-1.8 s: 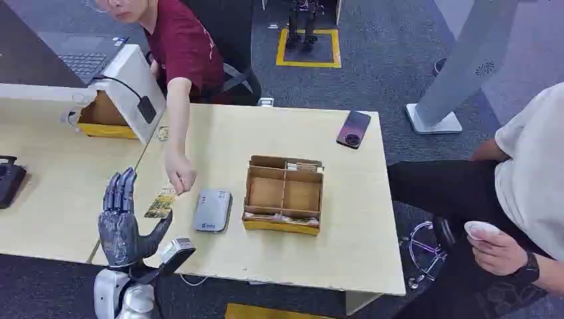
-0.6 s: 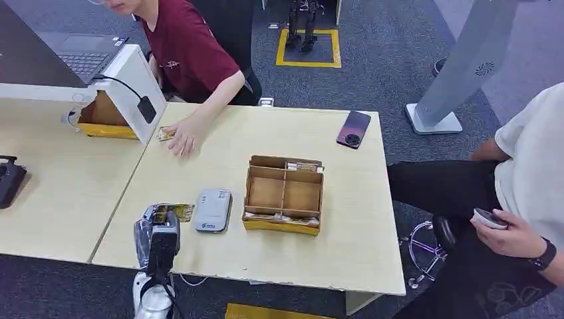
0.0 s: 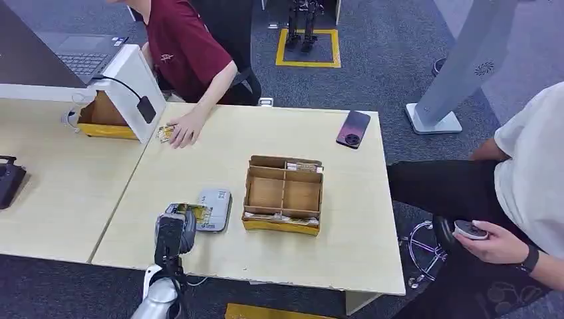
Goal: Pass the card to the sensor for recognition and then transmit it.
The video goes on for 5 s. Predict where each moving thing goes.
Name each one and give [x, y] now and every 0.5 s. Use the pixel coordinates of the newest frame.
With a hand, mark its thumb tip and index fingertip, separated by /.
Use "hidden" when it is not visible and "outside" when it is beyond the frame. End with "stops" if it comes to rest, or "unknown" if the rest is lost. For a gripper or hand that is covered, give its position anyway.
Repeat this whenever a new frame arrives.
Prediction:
yellow printed card: [190, 212] [190, 215] [191, 216] [191, 214] [190, 212] [192, 211] [199, 211] [205, 213] [206, 215] [206, 216] [204, 210]
round white and grey handheld device: [471, 230] [469, 231] [466, 228] [465, 225] [464, 221] [461, 214] [452, 208] [445, 209] [442, 211] [446, 211] [461, 205]
robot hand: [189, 211]/[182, 206] [189, 213]/[182, 208] [188, 214]/[181, 209] [187, 212]/[180, 207] [186, 210]/[179, 206] [188, 209]/[181, 206] [195, 210]/[187, 206] [202, 211]/[194, 206] [203, 212]/[195, 208] [204, 213]/[196, 209] [200, 207]/[191, 203]
human hand on the right: [472, 223]/[454, 233] [471, 224]/[451, 234] [469, 220]/[449, 231] [468, 217]/[448, 227] [467, 214]/[447, 224] [464, 206]/[443, 216] [455, 201]/[435, 210] [446, 202]/[428, 212] [443, 204]/[425, 213] [448, 204]/[429, 212] [463, 196]/[442, 204]

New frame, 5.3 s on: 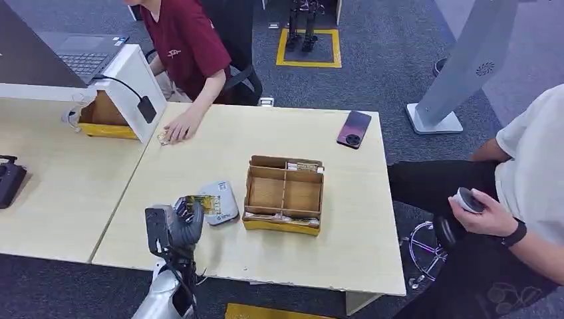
yellow printed card: [203, 204] [192, 183] [178, 159] [167, 148] [169, 139] [170, 133] stops
round white and grey handheld device: [470, 201] [432, 186] [423, 183] [426, 183] hidden hidden [480, 189] [466, 188] [464, 179] [457, 181] [453, 176]
robot hand: [197, 203]/[188, 199] [186, 182]/[179, 177] [176, 159]/[170, 153] [176, 166]/[162, 151] [198, 200]/[169, 162] [222, 243]/[196, 196] [241, 276]/[239, 235] [243, 255]/[246, 212] [255, 256]/[258, 211] [260, 241]/[259, 196] [263, 243]/[261, 198]
human hand on the left: [165, 129]/[166, 141] [179, 129]/[179, 139] [179, 136]/[182, 149] [174, 140]/[178, 152] [175, 131]/[175, 141] [173, 125]/[172, 135] [169, 124]/[170, 135] [170, 124]/[170, 134] [169, 123]/[168, 133] stops
human hand on the right: [472, 190]/[449, 198] [431, 177]/[415, 186] [421, 174]/[406, 182] [446, 175]/[433, 185] [503, 177]/[496, 190] [514, 180]/[513, 194] [467, 184]/[470, 197] [453, 184]/[456, 197] [451, 175]/[454, 188] [444, 177]/[447, 189] [443, 173]/[444, 186]

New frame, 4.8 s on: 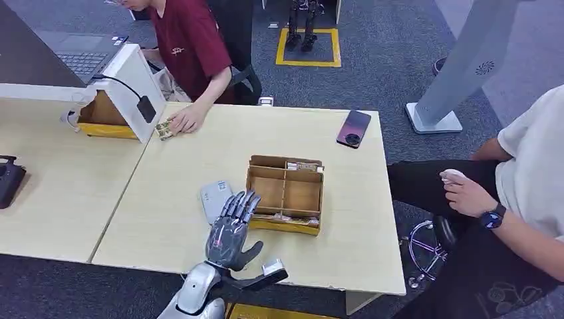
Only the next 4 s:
paper banknote: [263, 216] [263, 216] [263, 216] [263, 216] [261, 218] [261, 218] [254, 198] [248, 180] [218, 139]
round white and grey handheld device: [454, 177] [453, 175] [449, 178] [449, 181] [450, 180] [453, 177] [513, 148] [456, 157] [430, 163]
robot hand: [262, 242]/[260, 197] [264, 245]/[263, 198] [266, 239]/[262, 192] [260, 232]/[256, 188] [252, 221]/[249, 213] [252, 221]/[251, 213] [244, 198]/[247, 193] [237, 181]/[241, 175] [213, 139]/[214, 131]
human hand on the left: [168, 120]/[170, 130] [167, 118]/[171, 130] [169, 118]/[173, 131] [168, 122]/[167, 134] [171, 123]/[168, 134] [168, 122]/[167, 131] [172, 122]/[173, 132] [192, 119]/[201, 127] [207, 129]/[235, 142]
human hand on the right: [443, 174]/[444, 187] [441, 172]/[443, 184] [437, 176]/[439, 188] [437, 180]/[440, 190] [438, 179]/[441, 189] [441, 176]/[443, 187] [500, 144]/[495, 158] [446, 156]/[444, 169] [418, 162]/[420, 174]

